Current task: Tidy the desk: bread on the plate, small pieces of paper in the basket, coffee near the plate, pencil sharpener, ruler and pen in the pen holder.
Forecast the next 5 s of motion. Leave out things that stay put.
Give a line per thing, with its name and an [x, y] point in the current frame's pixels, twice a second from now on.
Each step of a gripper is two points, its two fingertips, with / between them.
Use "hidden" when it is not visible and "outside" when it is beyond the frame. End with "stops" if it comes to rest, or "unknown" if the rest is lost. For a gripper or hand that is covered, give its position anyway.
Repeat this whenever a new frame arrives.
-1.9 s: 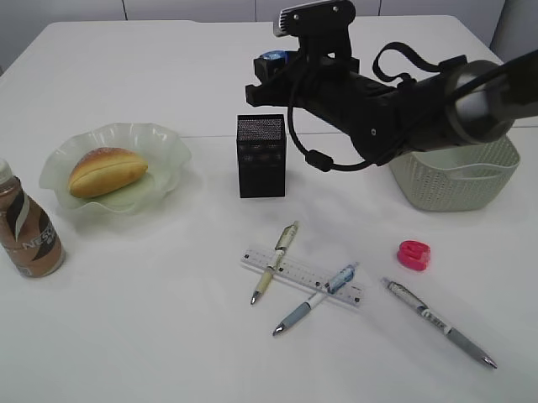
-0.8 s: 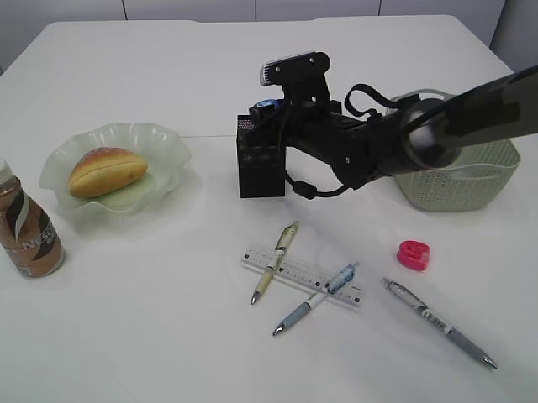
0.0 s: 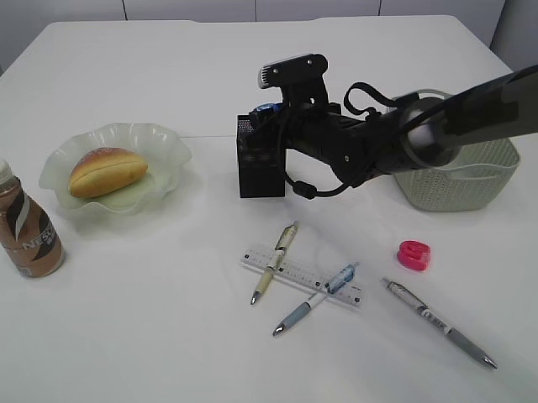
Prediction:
robot's right gripper: [255, 120]/[275, 113] [252, 121]/[279, 112] [252, 88]/[281, 76] [303, 93]/[334, 77] [390, 173]/[426, 154] [412, 181]/[440, 154] [424, 209]/[440, 185] [416, 254]/[424, 229] [412, 254]/[421, 229] [416, 252]/[427, 229] [414, 257]/[424, 234]

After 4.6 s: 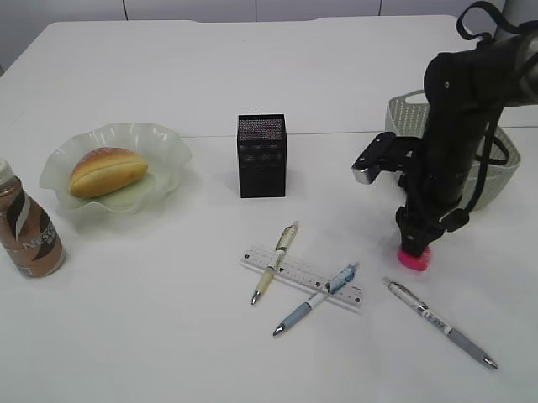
pink pencil sharpener: [414, 255] [414, 255] [414, 255] [414, 255] [414, 255] [414, 255] [414, 255] [415, 256] [413, 251] [382, 206] [332, 156]
robot's right gripper: [414, 253]/[425, 230] [414, 257]/[424, 234] [412, 257]/[421, 234] [411, 263]/[420, 241] [410, 271]/[419, 249] [411, 273]/[419, 250] [410, 272]/[419, 250] [411, 270]/[418, 252] [413, 268]/[420, 252] [379, 216]/[390, 205] [312, 169]/[329, 161]

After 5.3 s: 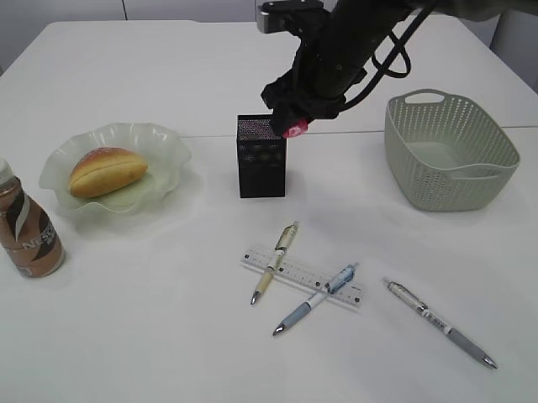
pink pencil sharpener: [293, 125] [275, 105] [261, 111] hidden hidden hidden hidden hidden hidden hidden hidden
robot's right gripper: [281, 129]/[300, 123] [270, 82]/[290, 75] [255, 112]/[273, 104] [254, 122]/[271, 114] [253, 119]/[271, 111] [250, 120]/[272, 110] [251, 115]/[274, 105] [266, 127]/[290, 117] [312, 119]/[340, 108] [335, 243]/[357, 222] [332, 274]/[350, 250]

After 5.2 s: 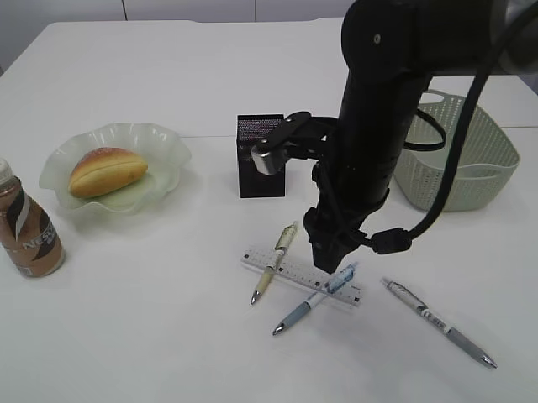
robot's right gripper: [327, 267]/[344, 238] [316, 253]/[334, 216] [309, 273]/[322, 236] [295, 263]/[311, 228] [291, 261]/[308, 226] [290, 271]/[305, 235] [288, 276]/[303, 241] [289, 284]/[304, 250] [288, 282]/[303, 247] [293, 289]/[307, 254] [294, 290]/[308, 255]

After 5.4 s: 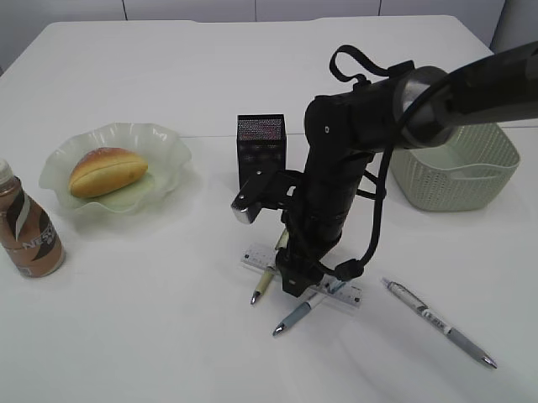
clear plastic ruler: [302, 277] [302, 277] [302, 276] [303, 272] [297, 259] [291, 245] [281, 195] [271, 140] [262, 87] [256, 59] [256, 72]
robot's right gripper: [294, 290]/[308, 255] [294, 295]/[307, 260] [294, 290]/[305, 262] [300, 287]/[306, 270] [289, 266]/[296, 250] [287, 258]/[297, 244] [259, 206]/[275, 196] [262, 144]/[282, 136] [254, 58]/[276, 52] [240, 56]/[261, 50] [248, 77]/[267, 71]

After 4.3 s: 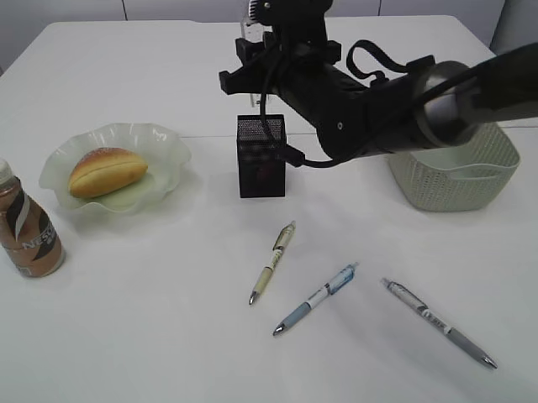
clear plastic ruler: [256, 54] [256, 67] [256, 81] [257, 89] [261, 97] [261, 109] [261, 136] stops
robot's right gripper: [244, 52]/[264, 46] [246, 67]/[266, 62] [246, 85]/[265, 80] [249, 92]/[267, 87] [252, 106]/[272, 102] [248, 100]/[272, 97] [243, 81]/[269, 78] [246, 97]/[272, 84] [355, 177]/[379, 156] [414, 282]/[437, 258] [432, 286]/[454, 265]

